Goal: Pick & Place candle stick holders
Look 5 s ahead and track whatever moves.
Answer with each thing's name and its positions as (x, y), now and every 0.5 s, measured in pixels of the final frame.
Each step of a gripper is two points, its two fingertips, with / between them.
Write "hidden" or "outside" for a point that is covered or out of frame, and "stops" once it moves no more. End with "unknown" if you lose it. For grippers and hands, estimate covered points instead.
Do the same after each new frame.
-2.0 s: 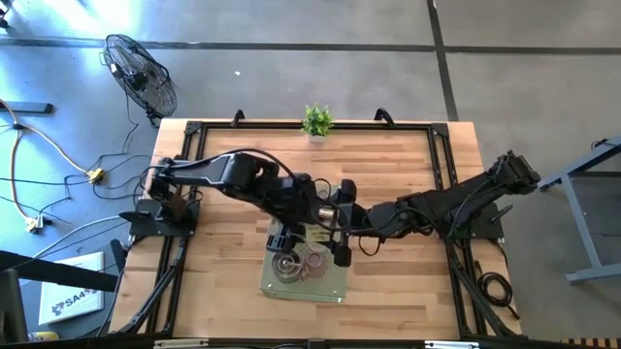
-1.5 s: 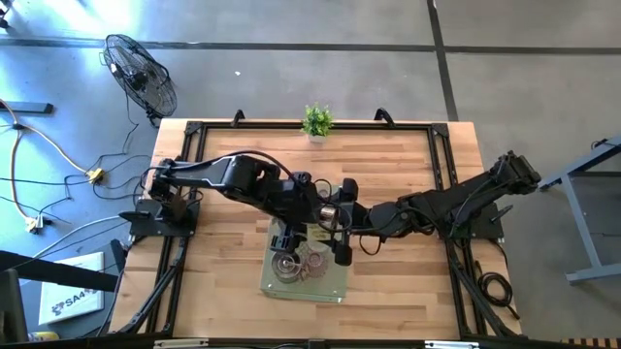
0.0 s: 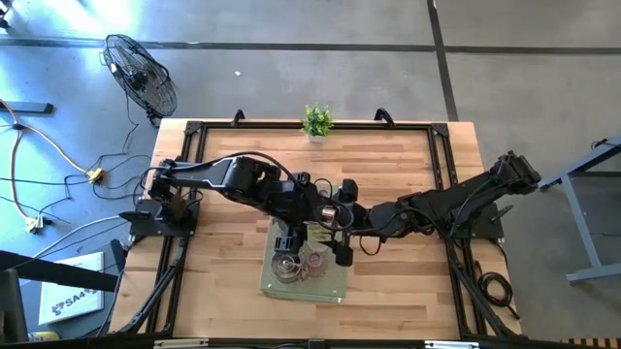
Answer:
smoky glass candle holder: (331, 214) (332, 216) (332, 222) (328, 219) (304, 180) (255, 129) (206, 109) (185, 129) (199, 155) (219, 174) (229, 177)
robot's left gripper: (316, 204)/(313, 235) (317, 206)/(313, 235) (319, 204)/(314, 233) (323, 201)/(319, 231) (303, 163)/(304, 198) (248, 111)/(261, 143) (200, 97)/(218, 123) (183, 118)/(194, 143) (211, 150)/(215, 177) (230, 164)/(233, 190) (237, 167)/(242, 193)
robot's right gripper: (308, 235)/(312, 205) (308, 235)/(312, 205) (309, 236)/(315, 203) (328, 253)/(335, 212) (345, 266)/(354, 226) (348, 274)/(355, 234) (348, 275)/(355, 236) (346, 275)/(354, 237) (337, 269)/(344, 233) stops

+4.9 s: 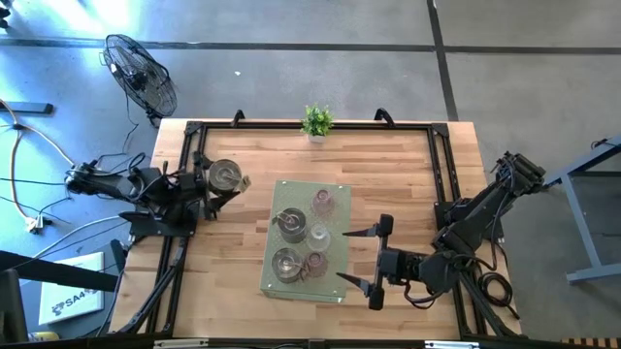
smoky glass candle holder: (224, 176) (246, 177) (260, 185) (270, 186) (276, 187) (281, 187) (286, 188) (289, 188) stops
robot's left gripper: (234, 165)/(240, 190) (256, 167)/(257, 193) (274, 177)/(267, 201) (285, 179)/(277, 203) (289, 181)/(282, 204) (297, 184)/(288, 205) (300, 186)/(290, 207) (301, 187)/(291, 208) (304, 190)/(293, 210) stops

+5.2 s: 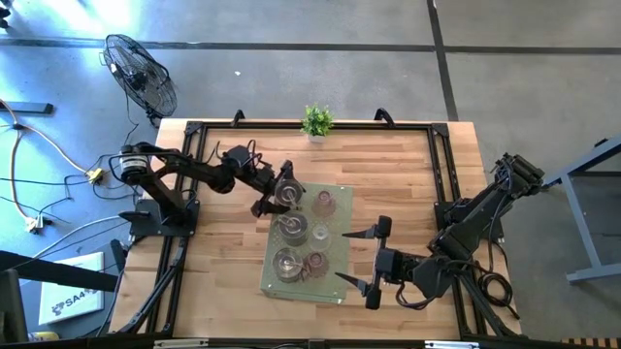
robot's left gripper: (305, 193)/(291, 215) (307, 193)/(290, 214) (310, 191)/(291, 212) (303, 194)/(280, 214) (280, 197)/(248, 210) (239, 201)/(201, 212) (206, 214)/(168, 225) (162, 228)/(127, 244) (184, 212)/(159, 239) (191, 204)/(171, 231) (207, 200)/(188, 226)
robot's right gripper: (336, 272)/(342, 237) (336, 272)/(342, 237) (336, 272)/(343, 236) (336, 269)/(344, 234) (336, 268)/(344, 234) (327, 253)/(337, 220) (324, 235)/(331, 214) (335, 221)/(336, 220) (373, 208)/(373, 208) (409, 205)/(409, 205) (413, 218)/(413, 218)

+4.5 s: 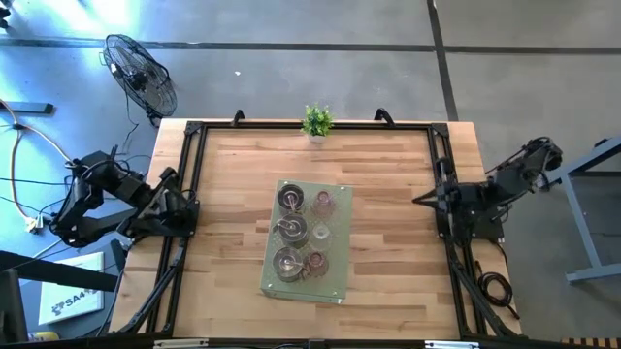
robot's left gripper: (191, 204)/(171, 231) (207, 200)/(188, 226) (218, 203)/(199, 229) (217, 208)/(197, 233) (216, 211)/(197, 235) (220, 210)/(201, 234) (229, 201)/(217, 223) (243, 200)/(242, 210) (243, 193)/(242, 211) (244, 192)/(242, 215) (244, 204)/(238, 228)
robot's right gripper: (409, 205)/(409, 205) (413, 218)/(413, 218) (399, 221)/(399, 221) (389, 211)/(389, 211) stops

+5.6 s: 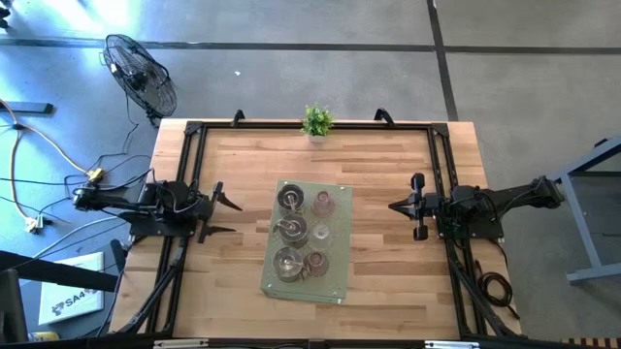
robot's left gripper: (242, 212)/(236, 232) (241, 216)/(241, 217) (238, 220)/(238, 220) (231, 225)/(231, 225) (234, 222)/(234, 222) (240, 216)/(240, 216) stops

